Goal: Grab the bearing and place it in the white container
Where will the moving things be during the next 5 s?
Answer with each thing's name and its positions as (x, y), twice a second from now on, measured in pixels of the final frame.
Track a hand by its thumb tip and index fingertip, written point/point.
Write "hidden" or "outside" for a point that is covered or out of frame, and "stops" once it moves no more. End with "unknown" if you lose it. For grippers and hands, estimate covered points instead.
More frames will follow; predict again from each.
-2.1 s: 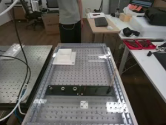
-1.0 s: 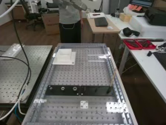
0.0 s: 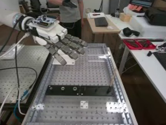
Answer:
five-fingered robot hand: (71, 48)/(87, 45) (66, 64)/(79, 65) (66, 74)/(75, 76) (67, 81)/(74, 82) (69, 83)/(76, 85) (71, 86)/(77, 87) (72, 87)/(78, 88) (72, 88)/(77, 90) stops
human hand, black glove on the left: (73, 4)/(77, 6) (73, 11)/(76, 13) (73, 15)/(77, 18) (75, 18)/(78, 21) (75, 20)/(78, 22) (76, 21)/(79, 23) (75, 22)/(78, 24) stops

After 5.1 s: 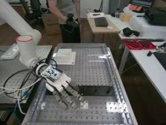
five-fingered robot hand: (72, 88)/(77, 90) (73, 88)/(77, 90) (73, 88)/(78, 90) (73, 88)/(77, 90) (73, 88)/(78, 89) (72, 78)/(78, 78) (72, 67)/(78, 65) (72, 55)/(78, 52) (67, 35)/(74, 31) (60, 23)/(67, 20) (58, 28)/(64, 25)
human hand, black glove on the left: (75, 23)/(78, 26) (75, 24)/(78, 26) (75, 24)/(79, 26) (75, 24)/(79, 26) (75, 24)/(79, 26) (76, 20)/(79, 21) (76, 14)/(79, 15) (76, 9)/(79, 9) (72, 3)/(76, 3) (68, 2)/(72, 1) (67, 6)/(71, 6)
human hand, bare on the right: (79, 25)/(80, 28) (79, 25)/(80, 28) (79, 25)/(80, 28) (79, 25)/(80, 28) (79, 25)/(80, 28) (79, 25)/(80, 28) (80, 25)/(80, 27) (80, 24)/(81, 27) (79, 24)/(80, 27) (74, 23)/(75, 26) (71, 23)/(73, 25)

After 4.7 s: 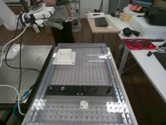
five-fingered robot hand: (57, 21)/(64, 18) (58, 32)/(64, 29) (60, 43)/(66, 40) (61, 48)/(68, 45) (61, 47)/(71, 44) (63, 32)/(77, 28) (69, 19)/(87, 12) (82, 16)/(102, 8) (91, 14)/(113, 5) (88, 14)/(109, 4) (85, 14)/(106, 4)
human hand, black glove on the left: (66, 2)/(70, 2) (67, 8)/(71, 9) (68, 12)/(72, 13) (68, 13)/(72, 14) (68, 6)/(72, 7) outside outside outside outside outside outside
human hand, bare on the right: (72, 23)/(73, 25) (71, 23)/(72, 25) (71, 23)/(72, 25) (71, 23)/(72, 25) (73, 23)/(75, 25) (85, 22)/(89, 24) (95, 21)/(101, 22) outside outside outside outside

